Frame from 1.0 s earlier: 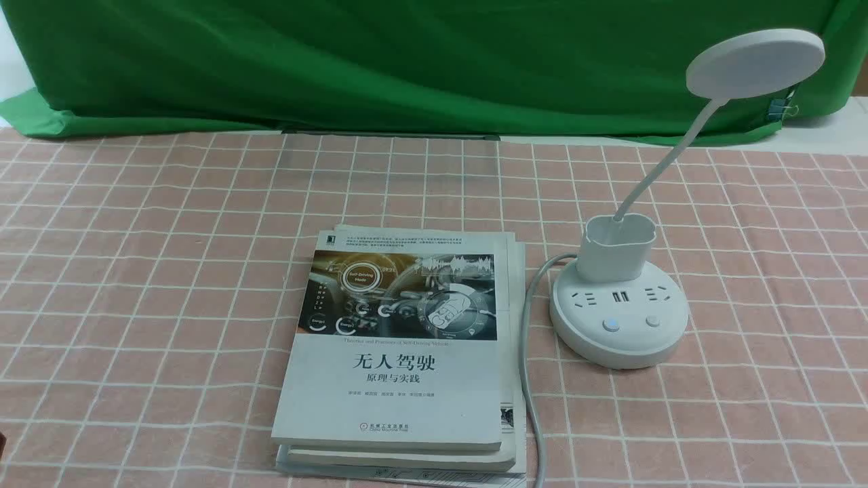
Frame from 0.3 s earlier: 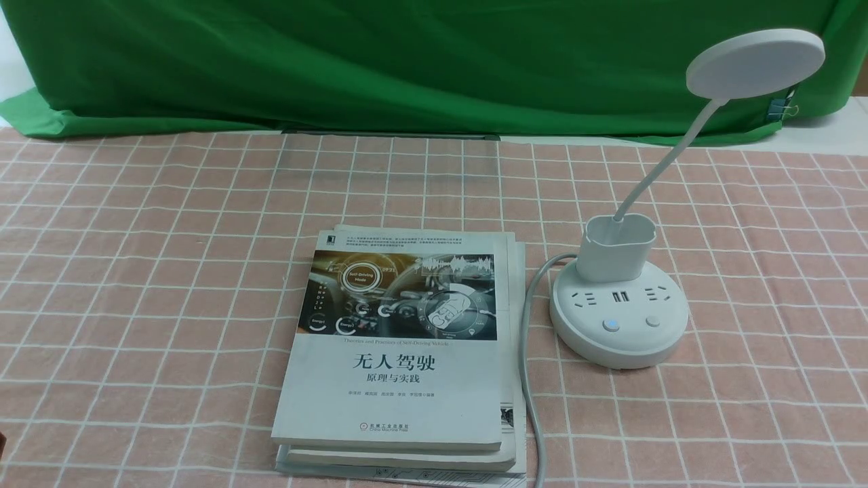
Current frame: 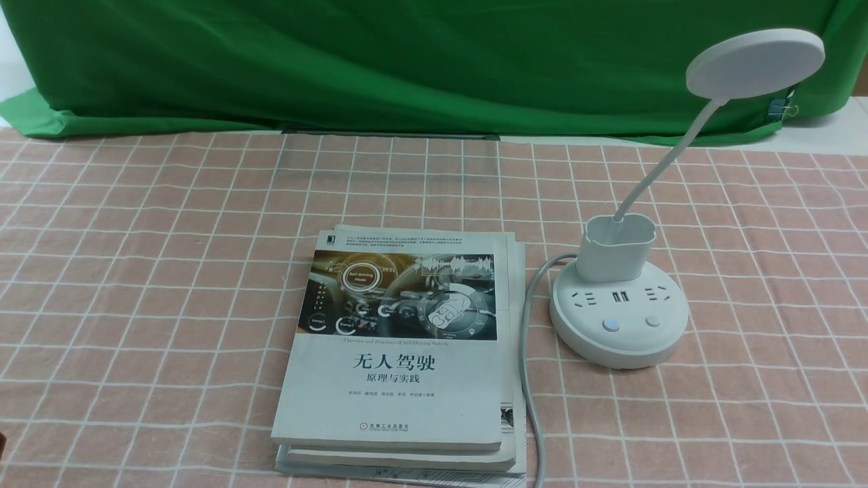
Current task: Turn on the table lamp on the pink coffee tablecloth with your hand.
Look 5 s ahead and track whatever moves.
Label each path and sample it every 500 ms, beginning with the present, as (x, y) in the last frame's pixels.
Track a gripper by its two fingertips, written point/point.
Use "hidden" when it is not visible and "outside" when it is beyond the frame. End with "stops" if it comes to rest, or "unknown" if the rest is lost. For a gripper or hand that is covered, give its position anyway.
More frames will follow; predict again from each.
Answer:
robot's right gripper: outside outside outside outside outside (784, 354)/(787, 353) (670, 320)/(673, 319) (649, 318)/(652, 317) (647, 310)/(650, 309) (650, 312)/(653, 311) (672, 279)/(675, 278)

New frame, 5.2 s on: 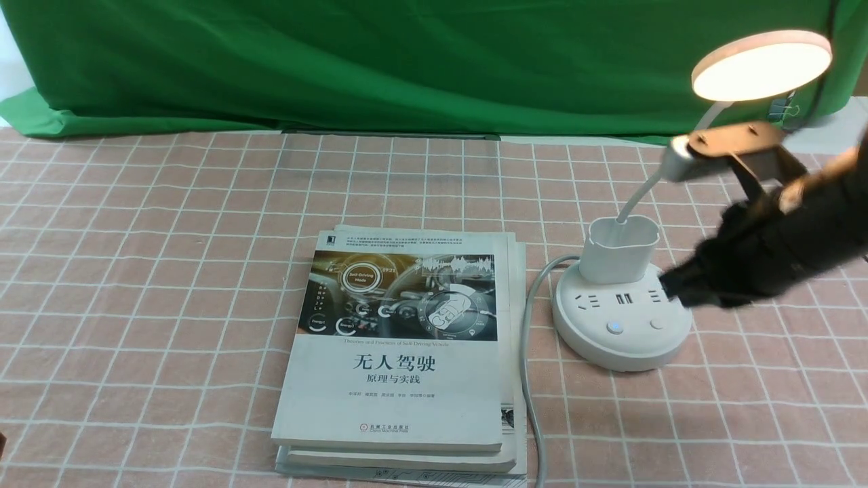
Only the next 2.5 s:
robot's right gripper: (687, 293)/(691, 292) (801, 372)/(805, 371) outside outside outside outside

